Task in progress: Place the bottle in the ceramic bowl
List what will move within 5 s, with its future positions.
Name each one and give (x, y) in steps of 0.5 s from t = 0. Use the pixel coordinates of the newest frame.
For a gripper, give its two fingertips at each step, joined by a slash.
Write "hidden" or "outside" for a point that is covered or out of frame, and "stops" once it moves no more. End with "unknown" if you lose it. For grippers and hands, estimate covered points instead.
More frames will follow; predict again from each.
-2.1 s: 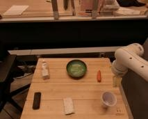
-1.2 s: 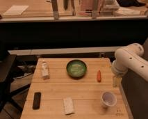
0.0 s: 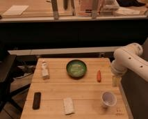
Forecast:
robot's right gripper: (113, 85)/(109, 69) (103, 82)/(98, 66) (97, 80)/(90, 64) (90, 77)/(82, 62) (85, 74)/(77, 61) (83, 72)/(73, 59) (79, 69)/(69, 58) (75, 69)/(64, 58) (71, 68)/(60, 58) (69, 67)/(58, 58) (64, 67)/(52, 58)

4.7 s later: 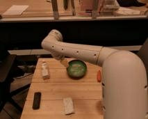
robot's right gripper: (66, 67)/(54, 58) (63, 67)/(51, 59) (59, 66)/(47, 58) (55, 65)/(42, 58) (53, 66)/(40, 60) (53, 66)/(40, 60) (53, 66)/(40, 61) (54, 66)/(41, 61) (54, 67)/(41, 63) (55, 69)/(42, 64) (55, 71)/(42, 66)

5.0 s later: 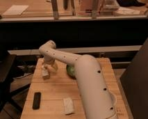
small white bottle: (45, 70) (45, 70) (44, 71) (46, 72) (47, 72) (48, 71) (51, 69) (57, 67) (63, 66) (68, 66) (72, 67)
robot's right gripper: (55, 71)/(42, 66) (54, 72)/(42, 67) (54, 73)/(41, 68) (53, 73)/(42, 69) (52, 73)/(43, 70) (51, 71)/(46, 69) (51, 68)/(50, 68) (55, 67)/(54, 66) (63, 65)/(62, 64) (68, 65)/(67, 65) (72, 66)/(71, 65)

